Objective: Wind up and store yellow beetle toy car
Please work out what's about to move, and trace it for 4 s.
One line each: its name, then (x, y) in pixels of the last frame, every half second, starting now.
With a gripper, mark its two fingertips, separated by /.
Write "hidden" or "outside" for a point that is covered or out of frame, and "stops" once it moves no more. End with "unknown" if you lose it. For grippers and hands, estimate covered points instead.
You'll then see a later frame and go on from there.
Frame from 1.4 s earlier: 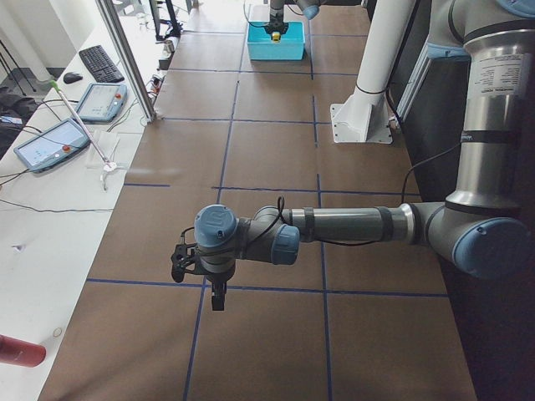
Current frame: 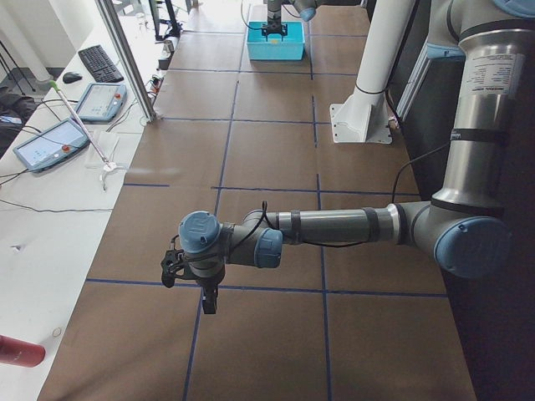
robot's right gripper: (284, 41)/(269, 41) (283, 21)/(269, 18) (285, 0)/outside outside outside stops

